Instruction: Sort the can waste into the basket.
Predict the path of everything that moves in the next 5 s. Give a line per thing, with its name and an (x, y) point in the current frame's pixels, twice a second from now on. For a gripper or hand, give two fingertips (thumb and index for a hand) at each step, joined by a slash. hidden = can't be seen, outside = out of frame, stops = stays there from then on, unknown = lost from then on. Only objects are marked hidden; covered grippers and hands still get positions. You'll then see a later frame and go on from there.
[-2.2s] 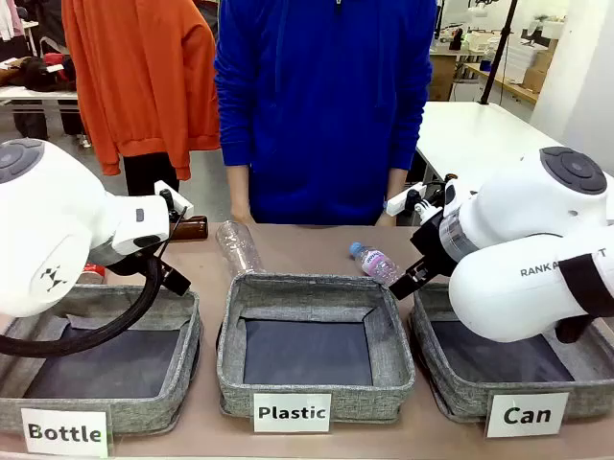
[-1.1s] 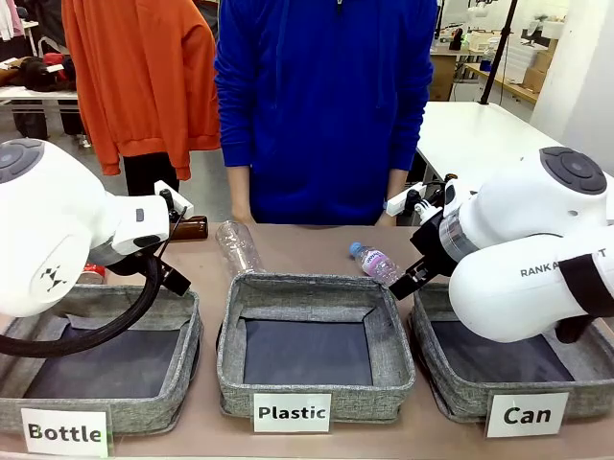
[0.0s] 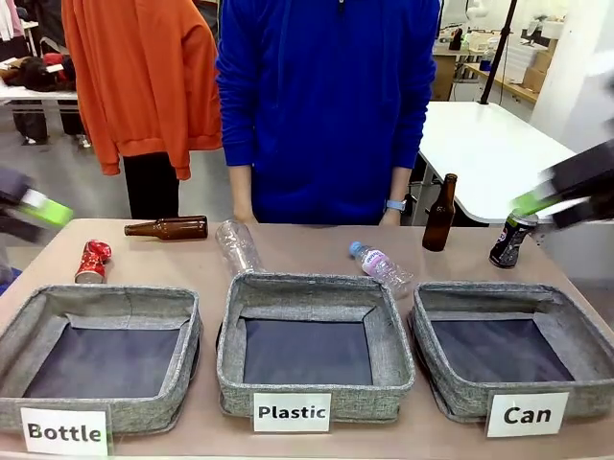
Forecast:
crushed red can: (93, 263) (93, 263) (93, 263) (93, 263) (93, 263) (93, 263) (93, 263) (93, 263) (89, 259) (69, 239) (49, 219)
large clear plastic bottle: (242, 254) (242, 254) (242, 254) (242, 254) (258, 230) (278, 219) (297, 288) (314, 361) (314, 353) stops
hand on the left: (254, 228)/(247, 240) (265, 217)/(259, 229) (276, 205)/(272, 219) (268, 235)/(250, 246) (270, 211)/(273, 229) (275, 185)/(292, 213) (281, 206)/(257, 243) (283, 190)/(291, 209) (258, 213)/(254, 224) (249, 216)/(245, 227) (240, 219)/(235, 231)
hand on the right: (379, 229)/(386, 241) (379, 229)/(385, 241) (378, 229)/(385, 241) (376, 229)/(383, 241) (375, 229)/(381, 241) (373, 229)/(380, 241) (371, 229)/(378, 241) (365, 229)/(372, 240) (352, 227)/(360, 240) (349, 227)/(357, 239) (345, 227)/(353, 239)
robot's left gripper: (66, 223)/(45, 238) outside outside outside (60, 208)/(23, 223) (75, 216)/(35, 227) (91, 235)/(47, 244) (109, 258)/(67, 267) (107, 273)/(89, 277) (101, 272)/(97, 273) (96, 257)/(94, 258)
robot's right gripper: (552, 225)/(520, 206) outside outside outside stops

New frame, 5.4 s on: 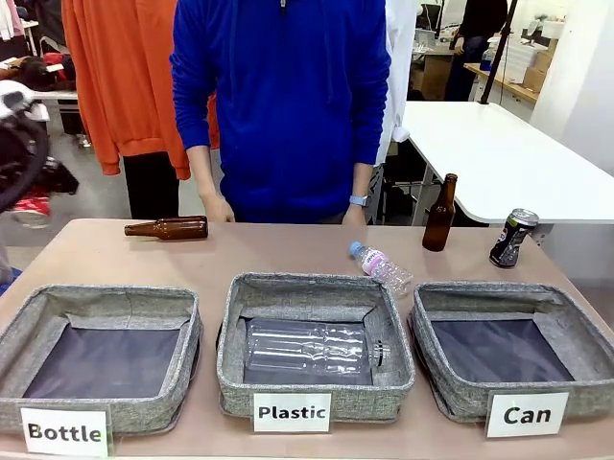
crushed red can: (33, 203) (11, 228) (82, 249) (230, 268) (416, 282) (481, 285) (490, 305) (491, 311) (488, 350) stops
brown glass bottle: (170, 228) (170, 228) (190, 221) (217, 211) hidden (260, 200) (162, 263) (90, 334) (87, 362) (94, 365) (93, 364)
hand on the left: (233, 221)/(227, 234) (206, 213)/(194, 226) (211, 202)/(197, 221) (231, 193)/(219, 219) outside (252, 197)/(254, 219) (190, 244)/(163, 255) (141, 301)/(109, 332) (142, 327)/(119, 358) (146, 325)/(120, 352) (185, 234)/(165, 252)
hand on the right: (342, 227)/(350, 239) (352, 227)/(359, 239) (358, 227)/(365, 239) (361, 227)/(367, 239) outside outside outside outside outside outside outside
robot's left gripper: (55, 216)/(55, 216) (1, 291)/(1, 291) (23, 287)/(23, 287) (267, 291)/(267, 291) (424, 292)/(424, 292) (489, 305)/(489, 305) (504, 329)/(490, 313) (510, 331)/(487, 304) (512, 331)/(477, 289) (476, 316)/(439, 277) (424, 307)/(389, 269)

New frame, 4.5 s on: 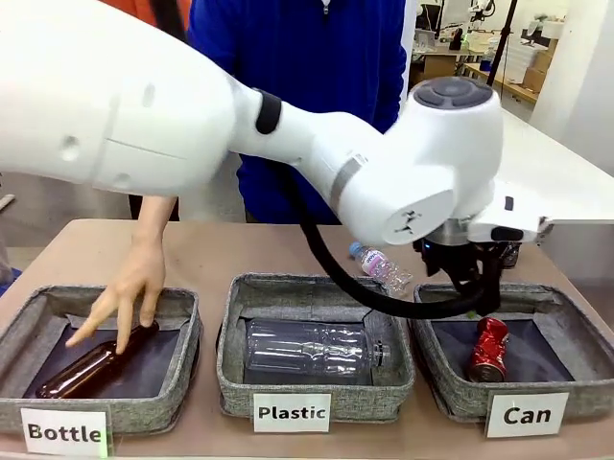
hand on the left: (146, 325)/(120, 352) (185, 234)/(165, 252) (205, 203)/(190, 218) (213, 212)/(202, 226) (221, 222)/(214, 234) (227, 226)/(222, 238) (235, 226)/(229, 239) (251, 225)/(244, 238) stops
hand on the right: outside outside outside outside (349, 229)/(356, 241) (351, 228)/(358, 240) (355, 227)/(361, 239) (357, 225)/(364, 235) (353, 198)/(351, 210) (417, 180)/(448, 174) (438, 210)/(478, 209)
robot's left gripper: (476, 316)/(439, 277) (424, 307)/(389, 269) (301, 237)/(273, 218) (13, 213)/(10, 234) outside outside stops
robot's right gripper: outside outside outside (474, 254)/(463, 200) (510, 234)/(513, 175) (503, 238)/(505, 179) (501, 237)/(504, 179) (576, 235)/(570, 196) outside outside outside

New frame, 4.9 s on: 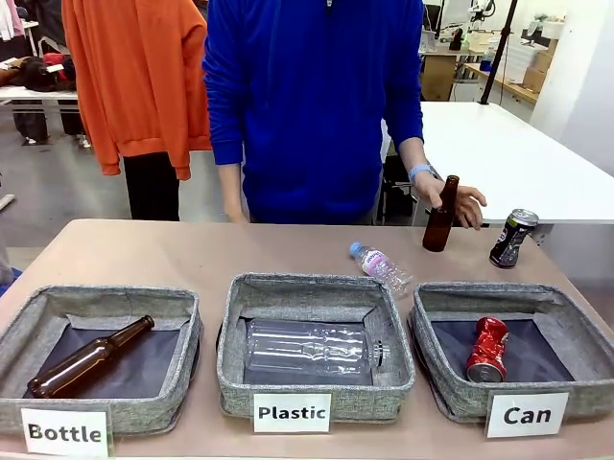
brown glass bottle: (440, 216) (435, 221) (393, 199) (341, 178) (227, 213) (184, 291) (149, 353) (145, 352) stops
hand on the left: (247, 225)/(240, 237) (248, 225)/(242, 237) (284, 210)/(280, 223) (336, 168)/(328, 208) (250, 193)/(212, 217) (213, 270)/(170, 289) (186, 323)/(143, 338) (202, 282)/(174, 296) (219, 240)/(206, 253) (228, 224)/(222, 236) (233, 224)/(226, 237)
hand on the right: (437, 205)/(485, 203) (440, 230)/(454, 232) (391, 205)/(396, 218) (333, 179)/(342, 199) (345, 209)/(352, 217) (357, 217)/(363, 225) (364, 224)/(370, 232) (354, 225)/(362, 234) (345, 226)/(353, 236) (344, 217)/(351, 231) (348, 202)/(353, 221)
robot's right gripper: outside (595, 255)/(581, 247) (585, 258)/(572, 253) (566, 257)/(555, 261) (548, 256)/(540, 265) (537, 254)/(528, 263) (536, 244)/(523, 250) (530, 243)/(517, 248) (519, 244)/(508, 249) (511, 243)/(501, 249) (497, 244)/(495, 245)

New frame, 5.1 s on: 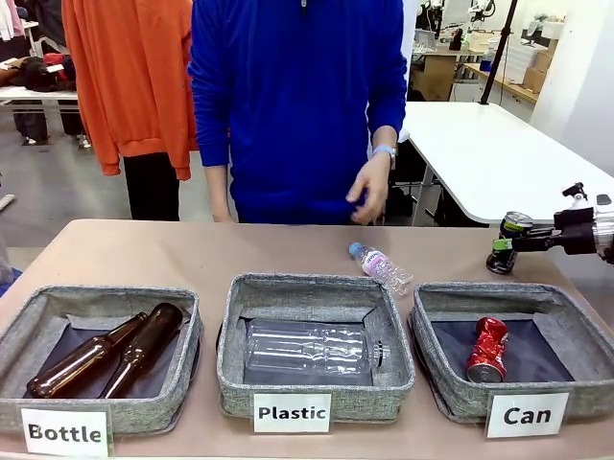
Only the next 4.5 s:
crushed red can: (488, 350) (488, 350) (488, 350) (485, 350) (479, 350) (474, 349) stops
dented black can: (508, 242) (514, 231) (546, 231) (555, 267) (541, 318) (533, 353) (533, 360) stops
large clear plastic bottle: (314, 349) (314, 349) (314, 349) (314, 354) (314, 361) (313, 365) (313, 360) (313, 356) stops
small plastic bottle with pink label: (382, 268) (380, 263) (370, 243) (347, 258) (317, 302) (299, 329) stops
hand on the left: (234, 224)/(227, 237) (248, 224)/(241, 236) (251, 225)/(244, 237) (248, 225)/(242, 237) (245, 225)/(238, 237) (235, 225)/(228, 237) (219, 225)/(213, 237) stops
hand on the right: (349, 199)/(354, 218) (368, 245)/(404, 264) (374, 232)/(384, 269) (368, 220)/(364, 258) (352, 227)/(352, 253) (344, 228)/(350, 242) (347, 225)/(356, 234) (345, 228)/(353, 239) stops
robot's right gripper: (500, 243)/(495, 246) (500, 237)/(497, 239) (532, 221)/(534, 224) (546, 280)/(549, 289) (549, 283)/(557, 305) (549, 286)/(558, 305) (543, 237)/(564, 220) (541, 215)/(559, 180) (539, 221)/(556, 189) (539, 221)/(557, 189)

